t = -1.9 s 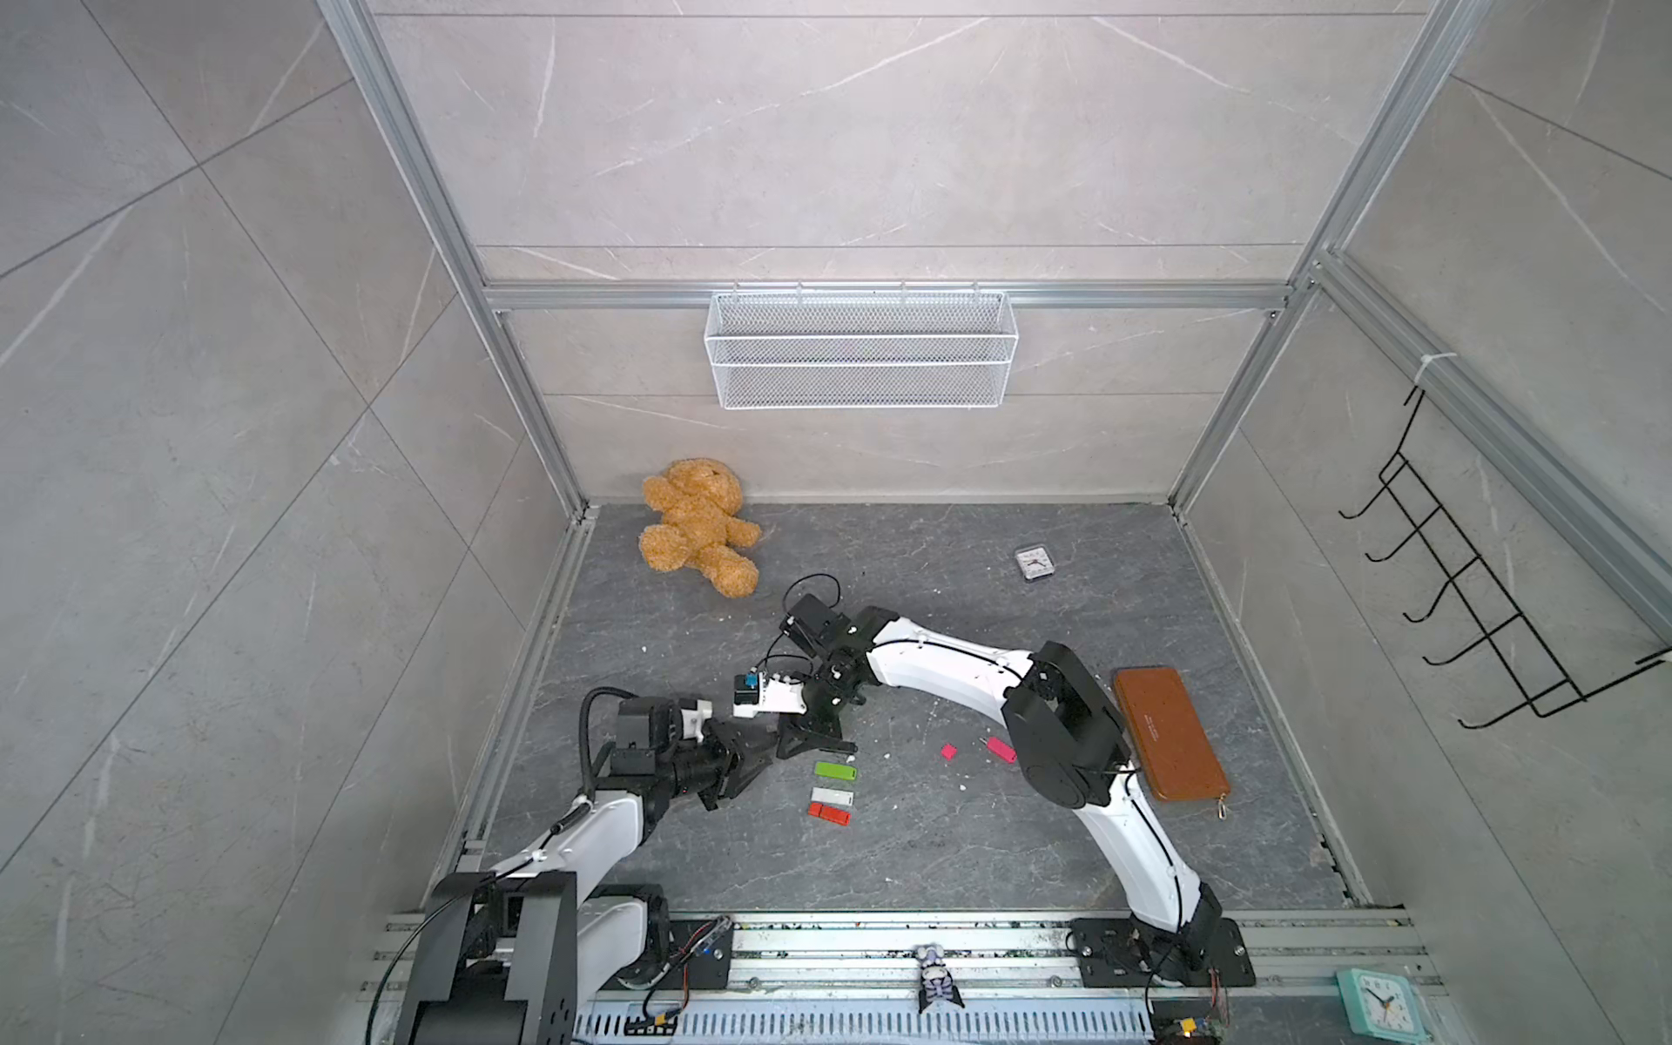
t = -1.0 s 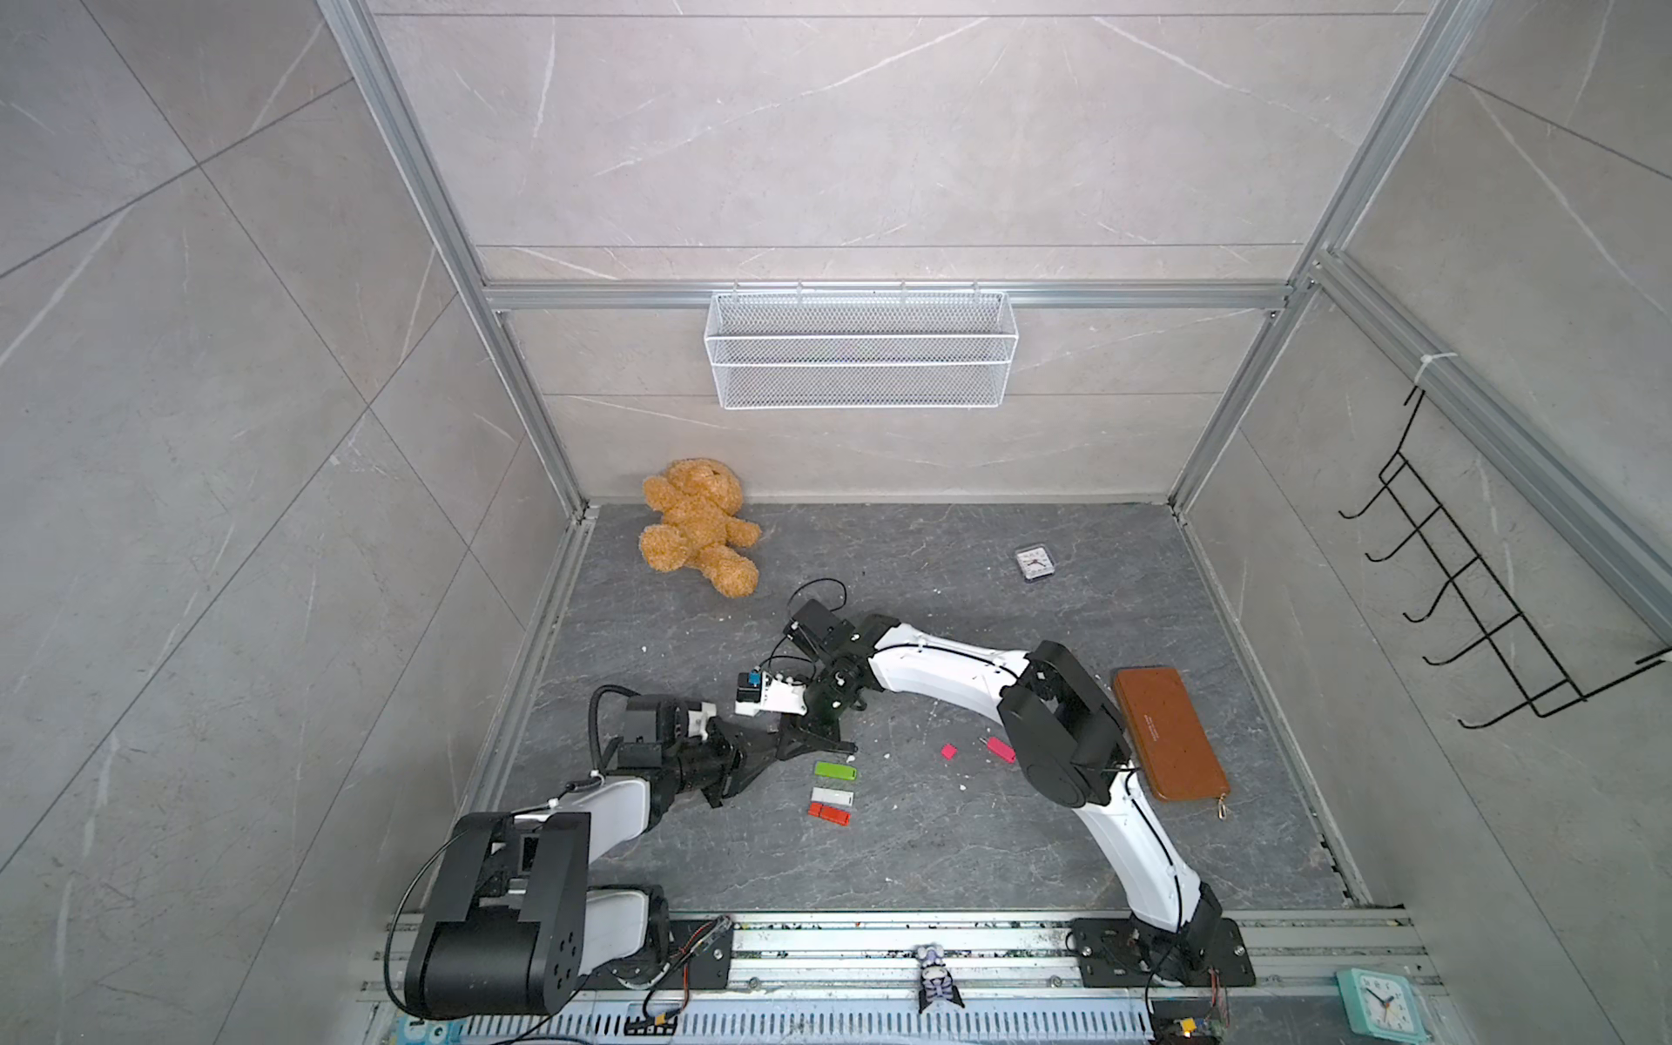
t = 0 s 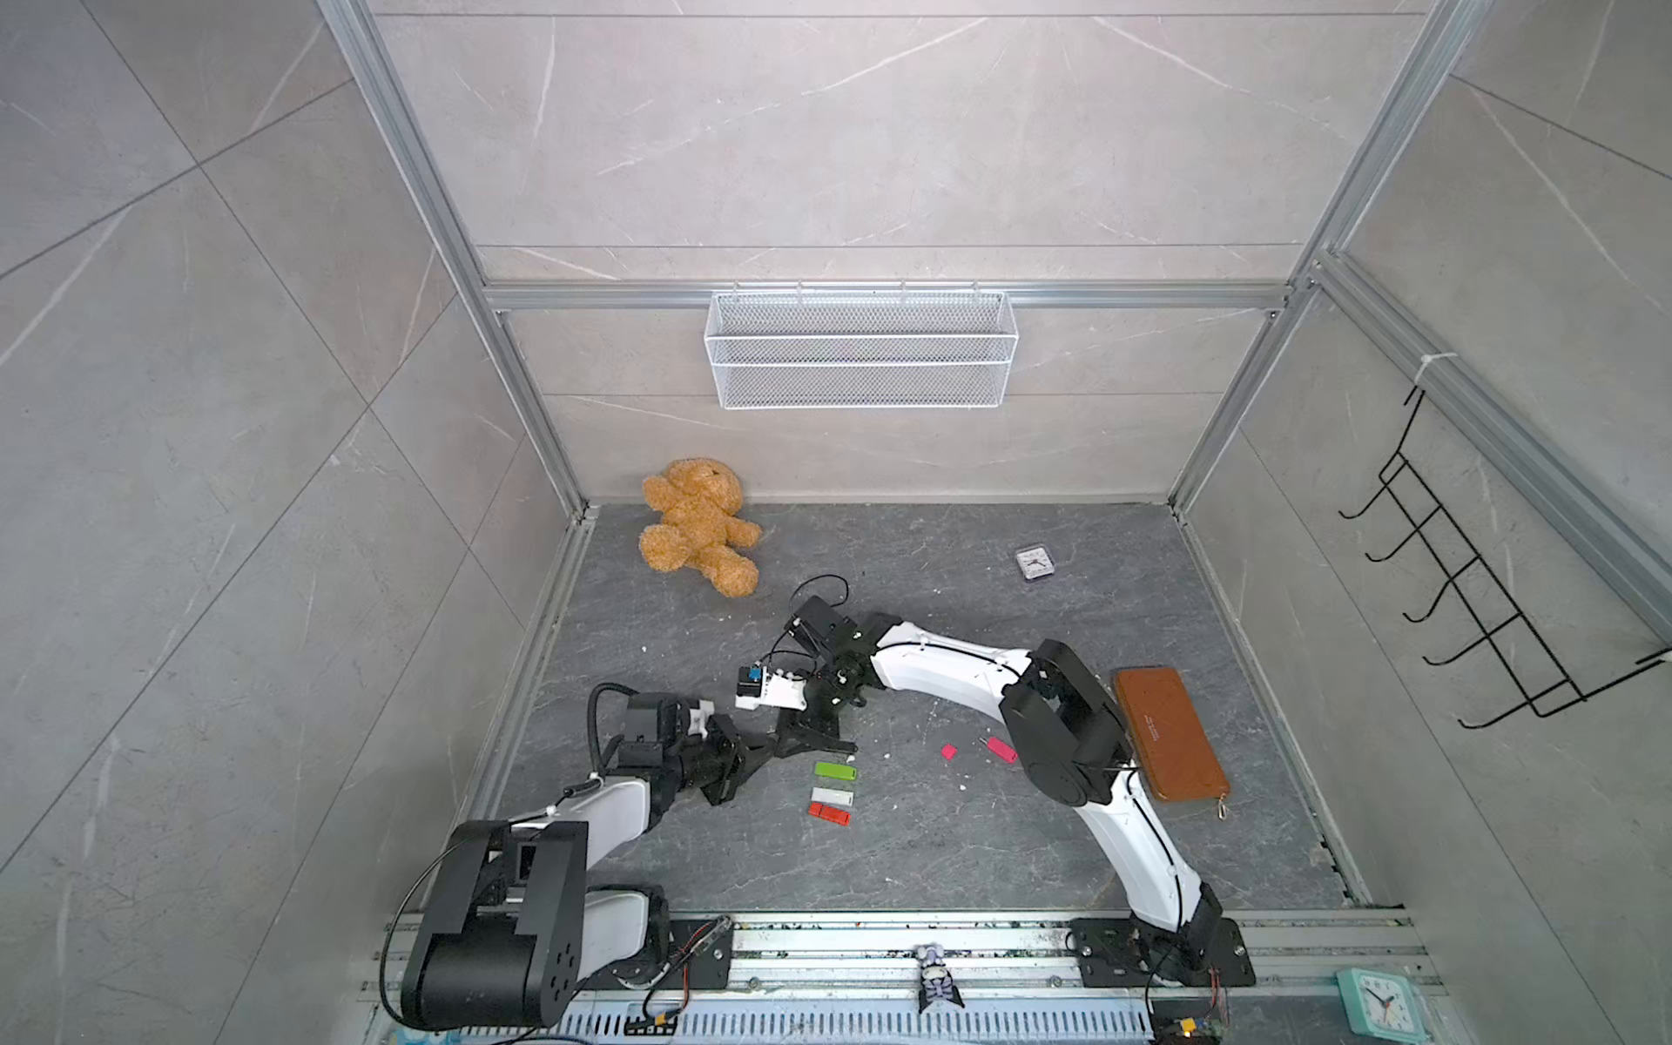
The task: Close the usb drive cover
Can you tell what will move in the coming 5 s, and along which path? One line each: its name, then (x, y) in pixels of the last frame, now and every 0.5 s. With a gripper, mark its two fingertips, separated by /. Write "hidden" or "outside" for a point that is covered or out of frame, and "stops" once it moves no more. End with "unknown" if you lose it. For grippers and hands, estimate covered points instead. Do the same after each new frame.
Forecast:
robot's left gripper: (778, 747)/(778, 745) (774, 750)/(775, 748) (751, 741)/(752, 739) (744, 743)/(745, 741) (745, 742)/(745, 741) (745, 742)/(746, 740) (750, 734)/(751, 732) (760, 723)/(760, 722) stops
robot's right gripper: (780, 754)/(780, 733) (798, 732)/(797, 706) (782, 724)/(781, 696) (791, 734)/(789, 708) (791, 732)/(789, 709) (789, 730)/(788, 721) (807, 746)/(807, 737) (791, 734)/(791, 725) stops

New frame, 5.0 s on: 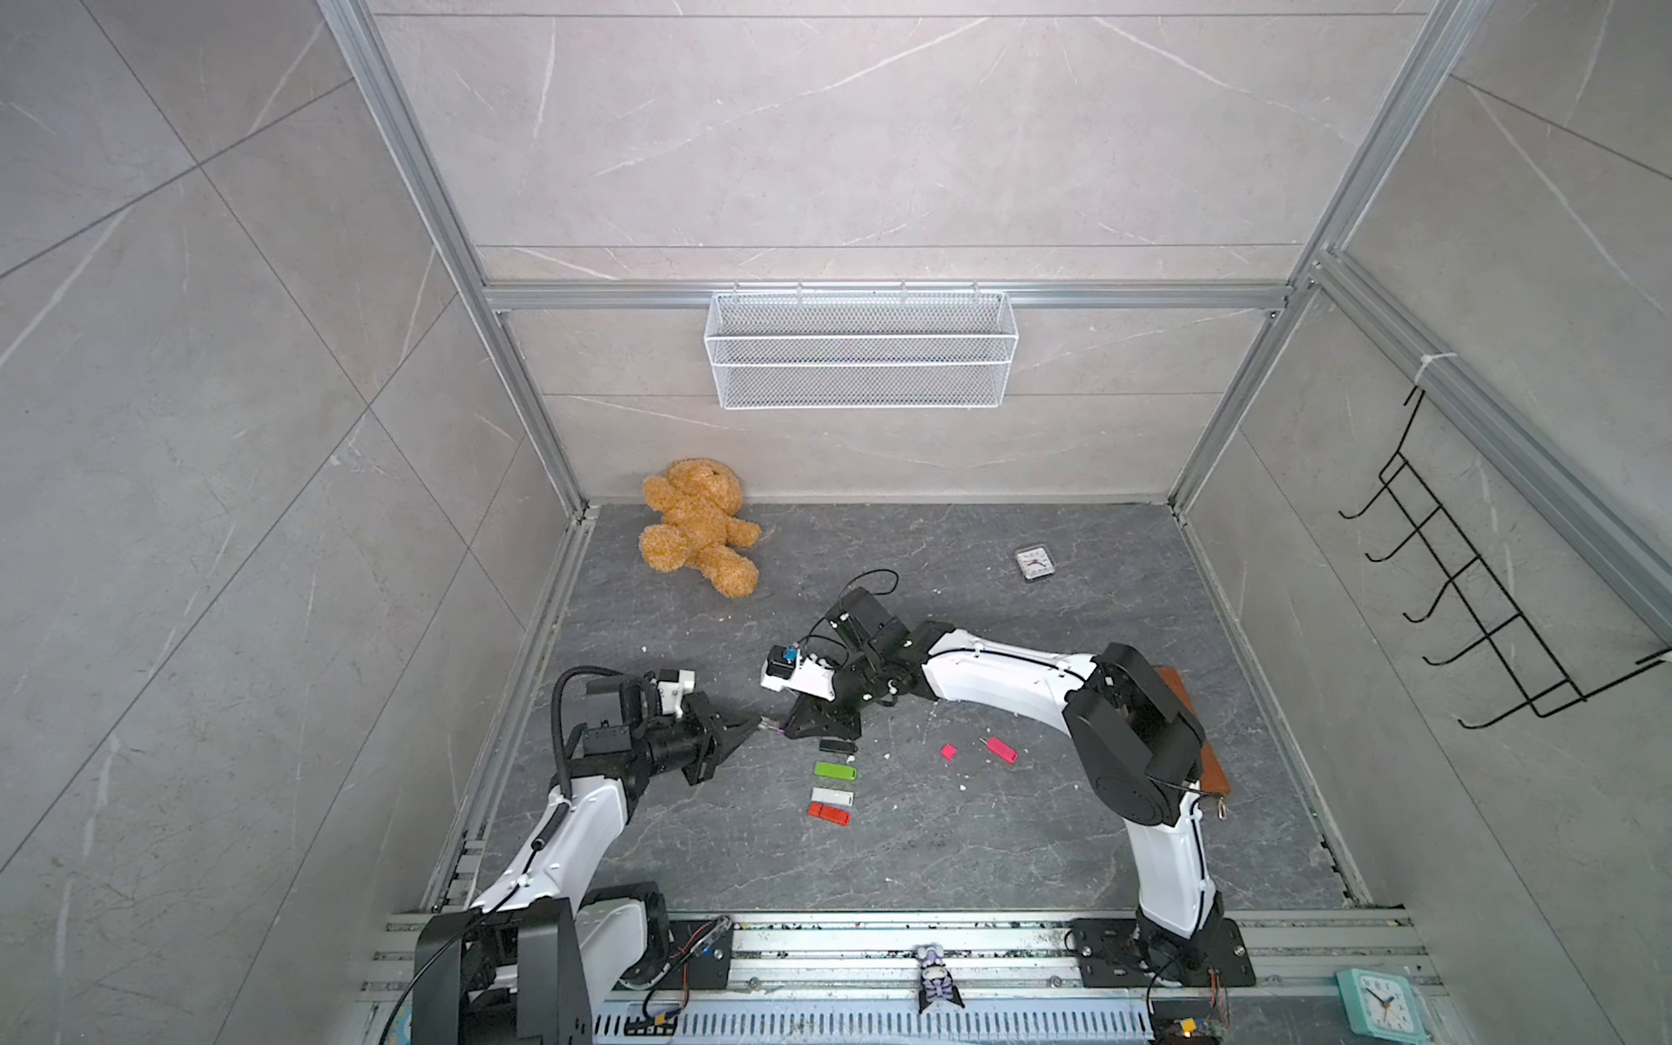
purple usb drive: (776, 726) (776, 726) (776, 724) (776, 721) (790, 715) (810, 710) (834, 710) stops
clear usb cap: (763, 724) (765, 721) (765, 718) (768, 716) (782, 711) (800, 707) (823, 708) stops
robot's left gripper: (761, 721)/(761, 720) (762, 721)/(762, 719) (765, 721)/(765, 719) (767, 716)/(767, 715) (772, 709)/(773, 707) (779, 707)/(782, 701) (763, 709)/(776, 693) (761, 713)/(774, 697) (776, 705)/(790, 690) (821, 693)/(838, 682) (823, 696)/(840, 684)
robot's right gripper: (789, 734)/(789, 725) (790, 735)/(790, 726) (788, 732)/(788, 722) (785, 726)/(785, 717) (785, 718)/(786, 709) (800, 718)/(801, 708) (846, 713)/(848, 704) (840, 731)/(842, 709) (899, 724)/(909, 703) (950, 757)/(967, 738) (944, 759)/(961, 742)

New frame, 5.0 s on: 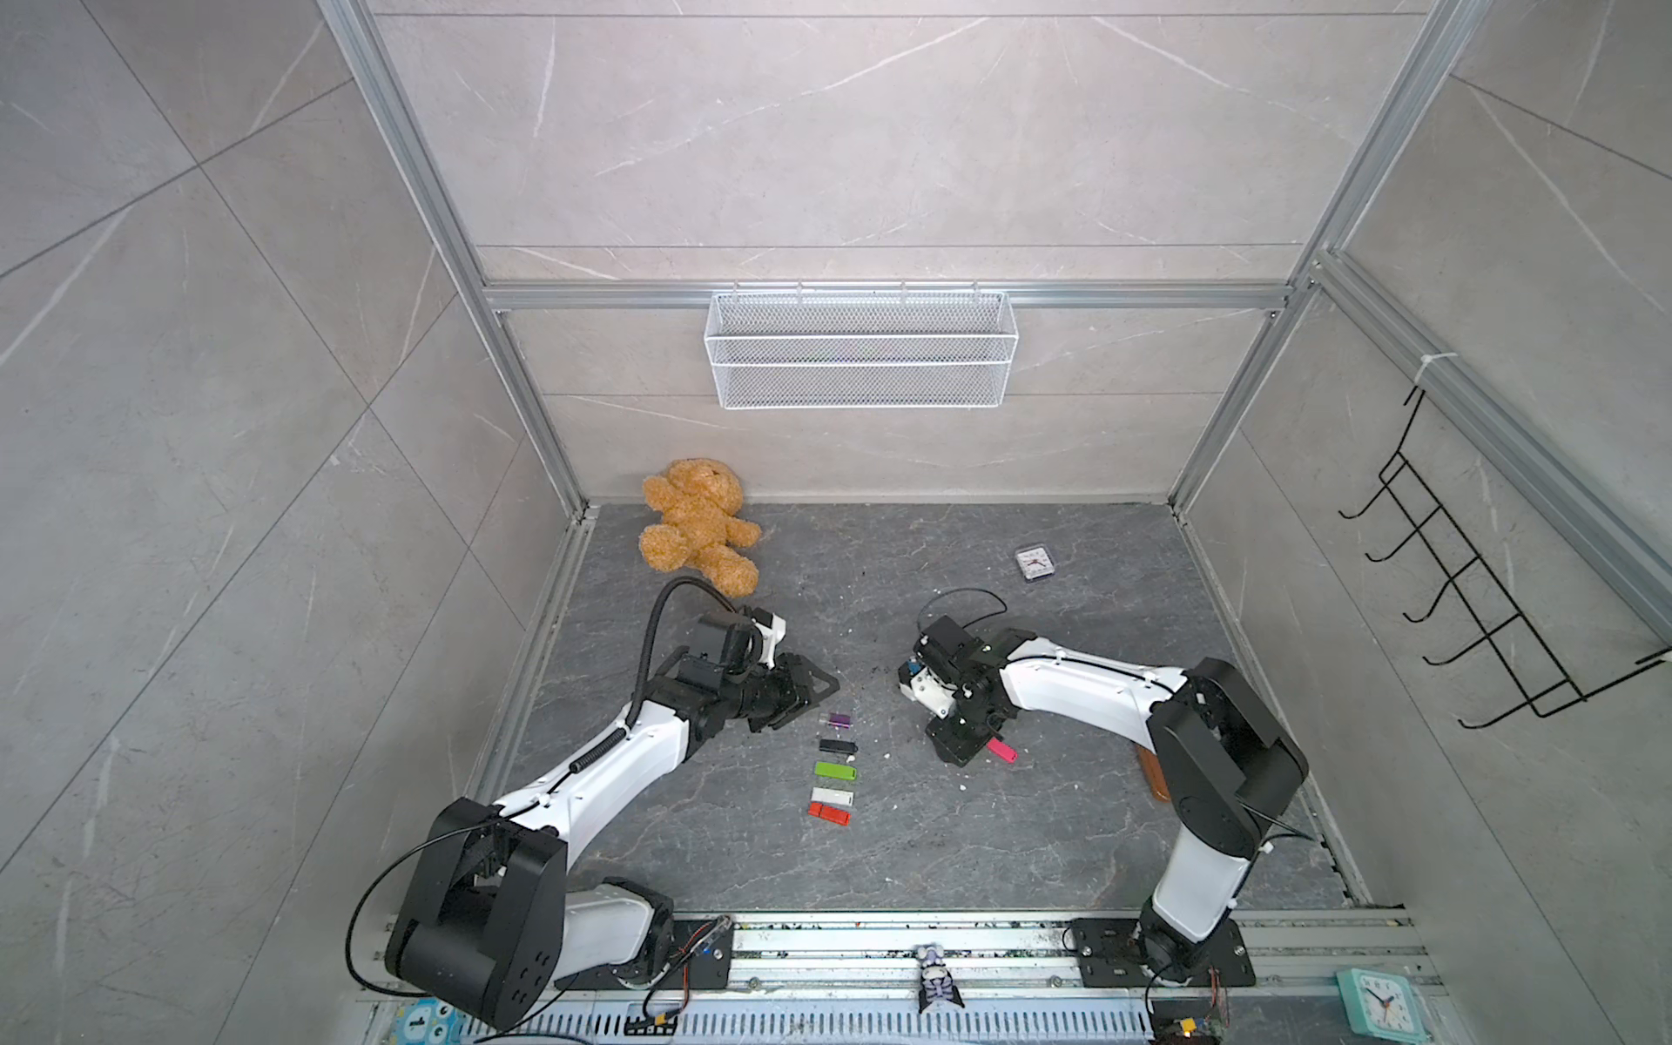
pink usb cap: hidden hidden hidden (909, 745) (882, 729) (869, 724) (867, 724) hidden hidden (860, 721) (860, 721)
robot's left gripper: (823, 696)/(840, 684) (824, 698)/(841, 687) (825, 698)/(841, 687) (839, 698)/(853, 688) (868, 715)/(879, 708) (867, 710)/(876, 703) (863, 717)/(873, 709) stops
robot's right gripper: (944, 758)/(961, 741) (947, 760)/(959, 748) (951, 757)/(959, 749) (922, 757)/(927, 748) (875, 735)/(878, 725) (869, 730)/(873, 720) (865, 726)/(869, 716) (866, 727)/(869, 717) (864, 726)/(872, 704) (943, 743)/(953, 718) (994, 749)/(1008, 727)

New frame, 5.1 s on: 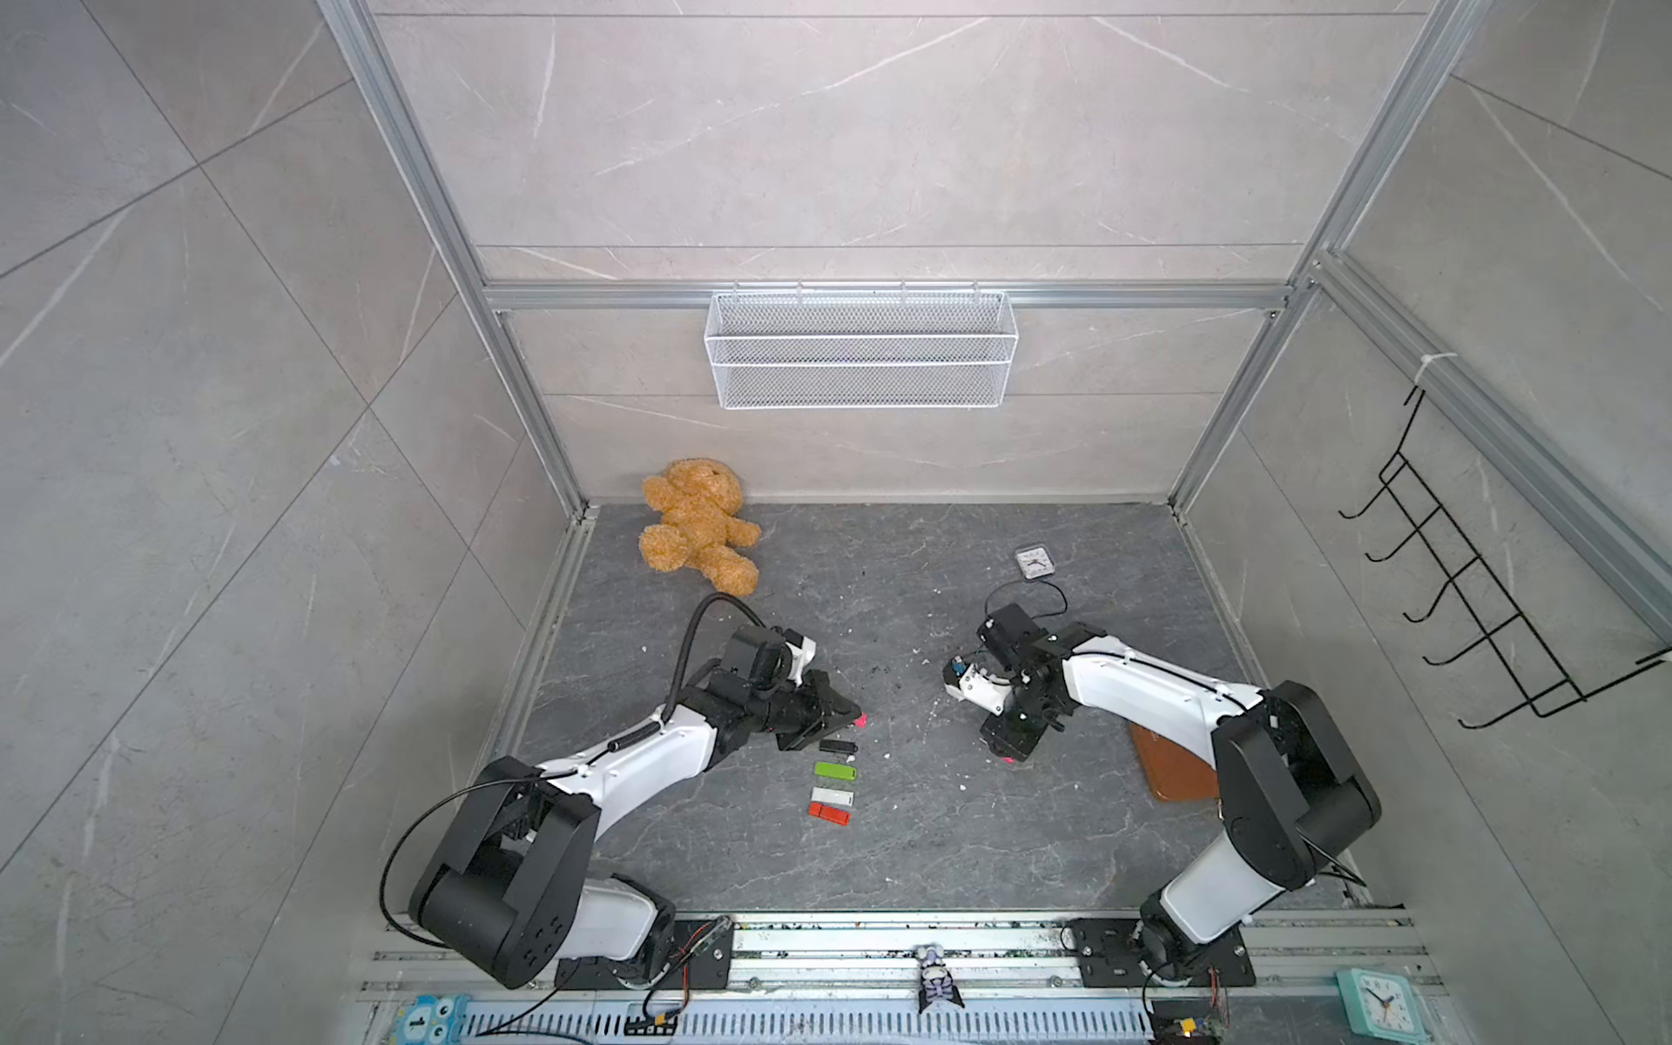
pink usb drive: (1001, 750) hidden (951, 737) (889, 736) (880, 734) (878, 734) (876, 734) (875, 731) stops
robot's right gripper: (997, 753)/(1011, 731) (1003, 756)/(1010, 745) (950, 746)/(955, 736) (891, 747)/(895, 736) (883, 746)/(887, 736) (883, 746)/(887, 736) (881, 746)/(885, 736) (879, 745)/(883, 735) (878, 741)/(882, 730) (872, 732)/(876, 722) (867, 731)/(871, 721)

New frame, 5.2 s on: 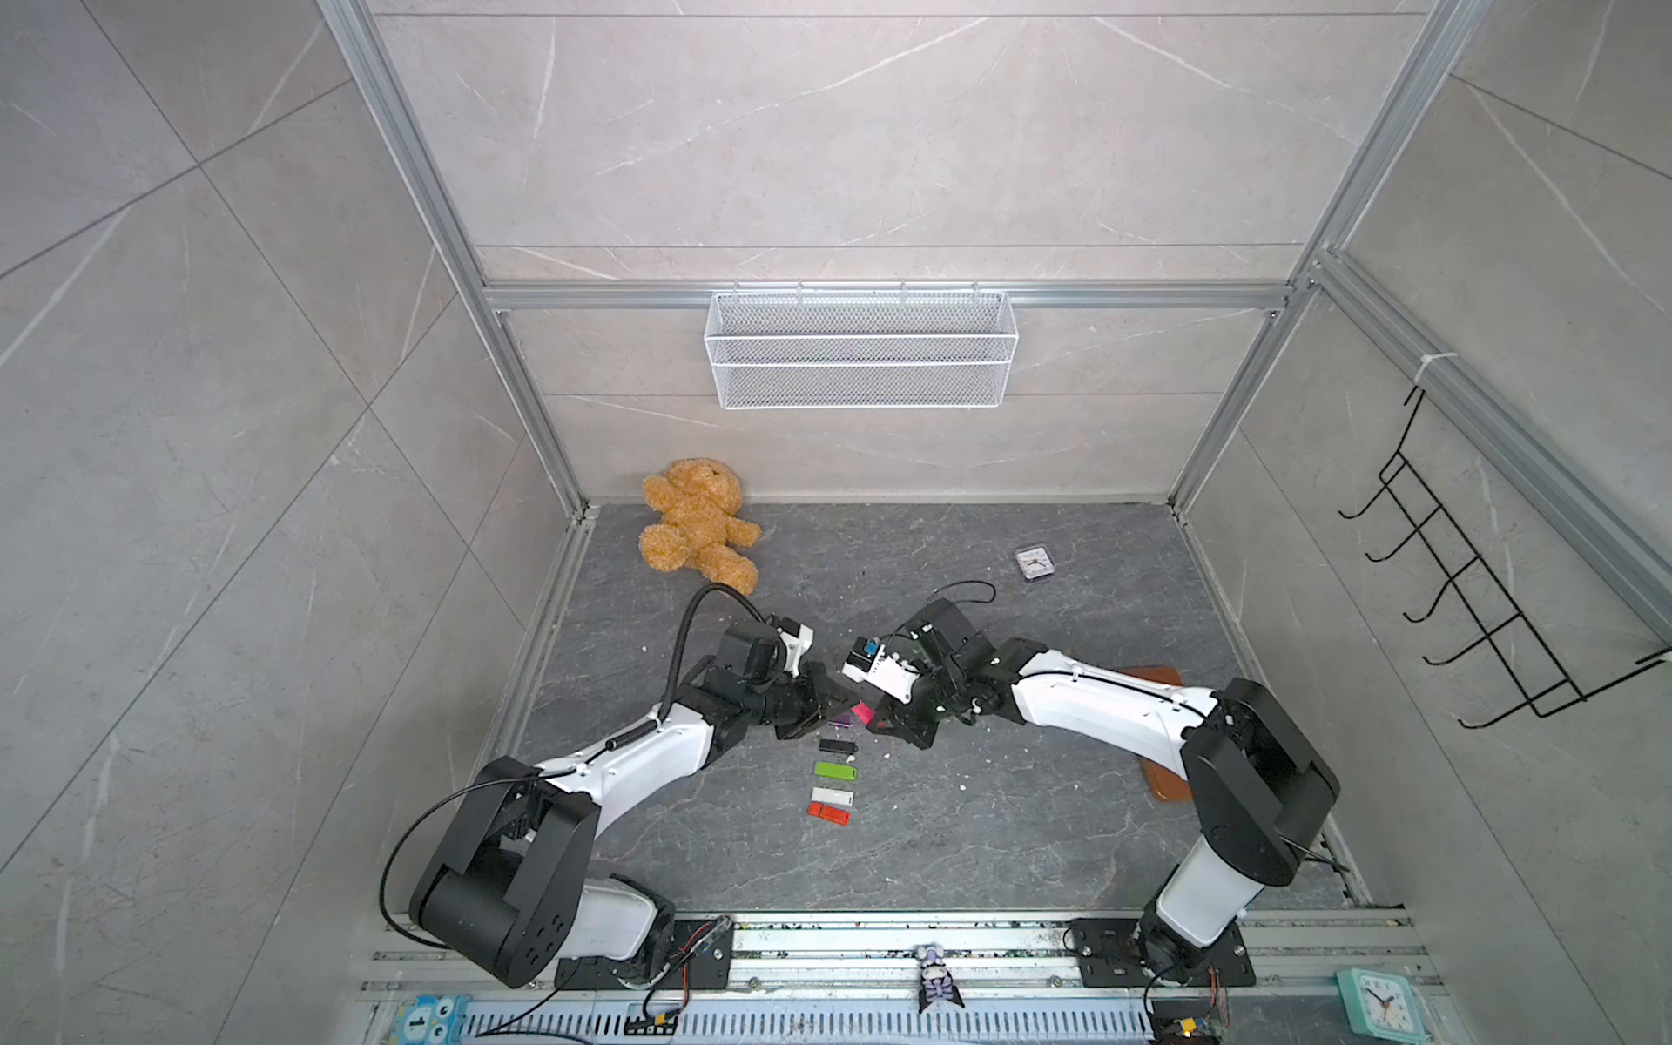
pink usb cap: (860, 708) (857, 696) (854, 693) (850, 694) (833, 666) (827, 679) (828, 692) stops
pink usb drive: (870, 718) (868, 707) (864, 702) (861, 702) (846, 671) (838, 682) (838, 695) stops
robot's left gripper: (860, 704)/(861, 702) (859, 692)/(861, 691) (856, 688)/(857, 686) (852, 688)/(854, 687) (807, 697)/(819, 687) (756, 703)/(769, 689) (753, 709)/(767, 695) (750, 710)/(764, 696) (665, 672)/(689, 663) (636, 674)/(666, 667) (644, 655)/(690, 652)
robot's right gripper: (867, 726)/(871, 717) (866, 714)/(870, 705) (860, 708)/(865, 699) (860, 709)/(864, 700) (852, 682)/(855, 672) (846, 688)/(848, 677) (849, 704)/(851, 692) (847, 708)/(849, 688) (949, 653)/(966, 633) (1024, 660)/(1082, 644) (1049, 648)/(1110, 644)

